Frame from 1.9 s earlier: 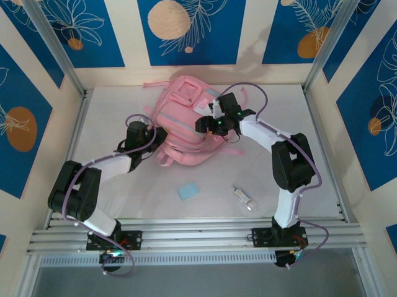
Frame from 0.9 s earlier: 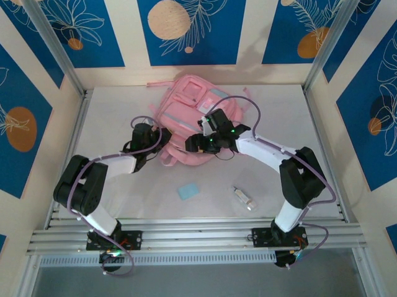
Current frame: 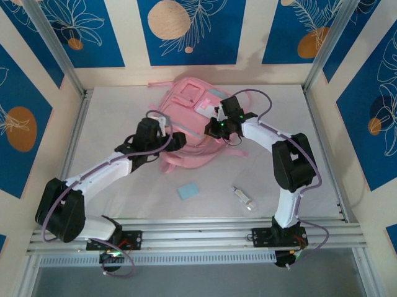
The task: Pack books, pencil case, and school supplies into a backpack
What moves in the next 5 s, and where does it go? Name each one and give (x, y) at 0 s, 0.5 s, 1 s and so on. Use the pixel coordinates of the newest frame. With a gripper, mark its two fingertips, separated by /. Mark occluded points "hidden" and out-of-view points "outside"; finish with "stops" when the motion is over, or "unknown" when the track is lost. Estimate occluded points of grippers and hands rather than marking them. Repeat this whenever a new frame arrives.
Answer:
pink backpack: (194, 122) (193, 122) (194, 120) (194, 120) (194, 120) (194, 120) (193, 120) (192, 121) (189, 128) stops
robot's left gripper: (172, 136)/(184, 135) (191, 142)/(203, 140) (188, 142)/(201, 141) (176, 142)/(187, 142) (175, 143)/(185, 141) (179, 142)/(179, 142) (178, 141)/(178, 141) (171, 137)/(171, 137) (192, 142)/(192, 142) (202, 142)/(202, 142) (180, 149)/(180, 149)
robot's right gripper: (208, 130)/(209, 130) (204, 126)/(204, 126) (203, 127)/(204, 127) (199, 128)/(200, 128) (198, 129)/(198, 129) (199, 128)/(199, 128) (200, 127)/(200, 127) (204, 125)/(204, 125) (213, 113)/(220, 120) (208, 124)/(213, 132) (209, 131)/(209, 132)

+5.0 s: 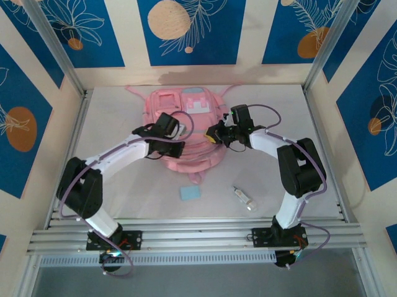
small clear glue bottle: (245, 199) (245, 199) (245, 199) (245, 199) (245, 199) (245, 199) (243, 199) (240, 200) (239, 198) (241, 180) (240, 171)
robot's left gripper: (181, 149)/(181, 149) (163, 146)/(163, 146) (156, 134)/(156, 134) (154, 128)/(155, 129) (142, 125)/(159, 129) (159, 138)/(179, 138) (166, 136)/(186, 136) (168, 139)/(187, 139) (168, 134)/(188, 137) (177, 128)/(193, 139) (184, 130)/(196, 142)
robot's right gripper: (208, 131)/(209, 132) (212, 124)/(213, 124) (212, 124)/(213, 124) (210, 121)/(212, 121) (212, 117)/(223, 120) (231, 160)/(252, 165) (236, 185)/(257, 192) (231, 188)/(247, 191) (234, 191)/(244, 191) (241, 165)/(250, 169) (241, 157)/(249, 161)

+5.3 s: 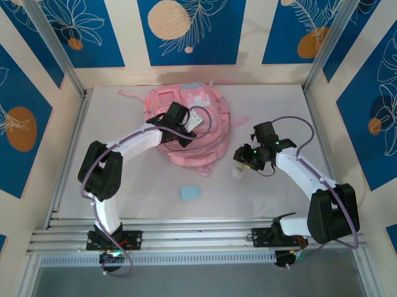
small clear glue bottle: (238, 168) (226, 142) (210, 135) (194, 129) stops
light blue notepad: (190, 192) (190, 192) (190, 192) (190, 192) (190, 192) (190, 192) hidden hidden hidden (207, 122) (203, 123)
robot's left gripper: (192, 134)/(192, 134) (195, 119)/(195, 120) (196, 116)/(196, 116) (195, 114)/(195, 114) (196, 115)/(196, 115) (196, 115)/(196, 115) (196, 118)/(196, 118) (196, 118)/(196, 118) (195, 118)/(195, 118) (195, 117)/(195, 117) (194, 114)/(194, 114)
robot's right gripper: (240, 156)/(248, 160) (229, 131)/(235, 136) (201, 118)/(208, 127) (197, 115)/(199, 119) (200, 122)/(206, 129) (188, 177)/(208, 178) (180, 192)/(201, 187) (187, 190)/(201, 187) (203, 159)/(218, 159) (207, 119)/(220, 122) (200, 118)/(218, 123)

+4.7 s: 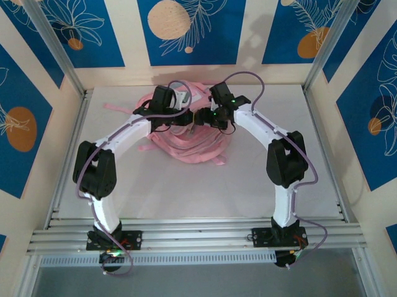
light blue notepad: (207, 122) (200, 124) (197, 125) hidden hidden hidden hidden hidden hidden hidden hidden
robot's left gripper: (194, 116)/(195, 116) (195, 115)/(195, 115) (197, 115)/(197, 115) (197, 116)/(202, 116) (174, 128)/(186, 131) (171, 137)/(183, 140) (174, 142)/(182, 145) (180, 142)/(183, 144) (197, 152)/(199, 154) (182, 142)/(194, 146) (175, 139)/(186, 136)
robot's right gripper: (201, 119)/(215, 122) (205, 121)/(213, 125) (199, 115)/(202, 117) (214, 109)/(227, 116) (216, 127)/(232, 135) (214, 127)/(228, 136) (212, 128)/(227, 136) (211, 127)/(226, 136) (211, 128)/(225, 137) (210, 135)/(225, 141) (201, 153)/(212, 153)

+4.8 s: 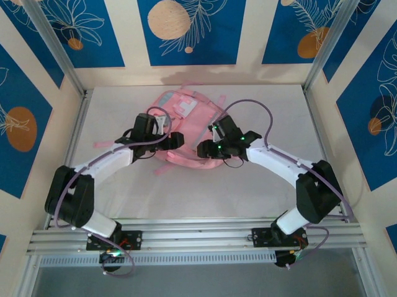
robot's left gripper: (172, 139)/(184, 138) (179, 138)/(187, 135) (182, 136)/(189, 133) (181, 136)/(189, 133) (181, 137)/(189, 133) (180, 138)/(188, 134) (184, 134)/(185, 134) (185, 134)/(185, 134) (169, 130)/(170, 130) (153, 129)/(161, 124) (167, 144)/(173, 135)
robot's right gripper: (203, 147)/(214, 148) (197, 153)/(207, 152) (197, 150)/(206, 148) (202, 144)/(214, 143) (201, 145)/(208, 144) (197, 145)/(197, 145) (199, 148)/(200, 147) (225, 137)/(225, 137) (219, 138)/(219, 137) (197, 140)/(198, 140) (191, 146)/(192, 146)

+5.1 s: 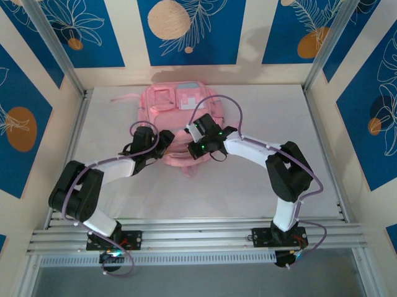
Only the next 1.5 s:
robot's right gripper: (193, 146)/(193, 146) (216, 140)/(216, 140) (221, 122)/(222, 122) (223, 130)/(241, 122)

